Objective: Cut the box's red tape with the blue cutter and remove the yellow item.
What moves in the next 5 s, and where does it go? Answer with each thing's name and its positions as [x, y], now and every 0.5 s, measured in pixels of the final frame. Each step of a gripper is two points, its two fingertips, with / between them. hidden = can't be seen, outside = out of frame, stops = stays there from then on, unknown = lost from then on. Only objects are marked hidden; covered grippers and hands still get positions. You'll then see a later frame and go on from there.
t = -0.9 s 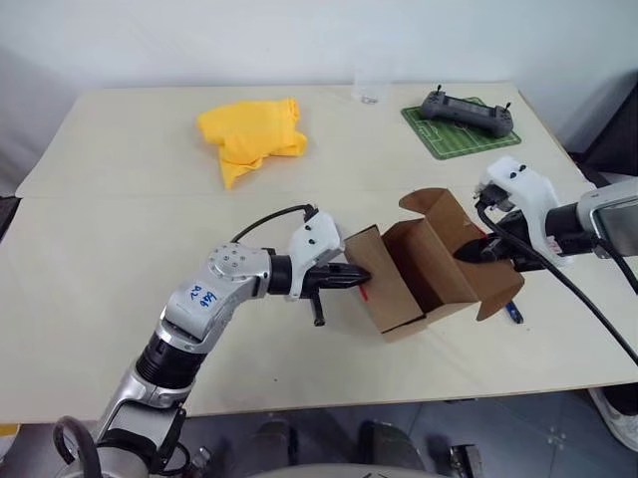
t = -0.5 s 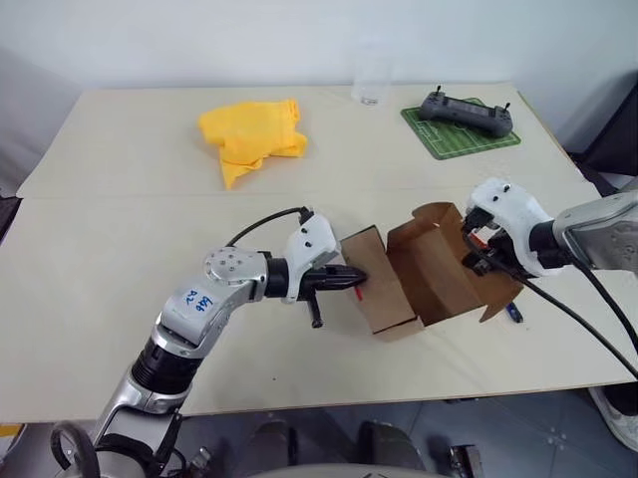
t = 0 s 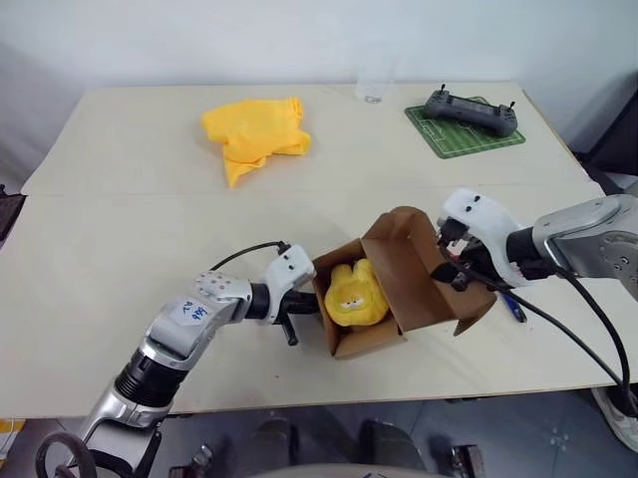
brown cardboard box: [404, 285] [407, 286] [413, 280] [413, 280] [413, 280] [413, 280] [416, 272] [401, 266] [388, 267] [375, 267] [378, 267]
yellow plush toy: [356, 295] [365, 295] [365, 295] [365, 295] [365, 295] [365, 295] [380, 270] [347, 245] [235, 267] [136, 286] [147, 285]
left gripper: [328, 304]/[325, 299] [329, 298]/[325, 293] [292, 293]/[275, 258] [245, 292]/[228, 249] [280, 281]/[268, 235] [359, 296]/[354, 259] [385, 279]/[379, 254] [351, 245]/[342, 228] [241, 266]/[227, 249] [143, 286]/[124, 270] [157, 279]/[129, 261]
right gripper: [431, 275]/[436, 271] [442, 275]/[447, 271] [458, 237]/[490, 204] [458, 283]/[471, 227] [466, 312]/[468, 244] [474, 313]/[483, 249] [474, 317]/[490, 257] [454, 315]/[472, 257] [409, 310]/[421, 248] [403, 291]/[417, 231] [429, 273]/[447, 221]

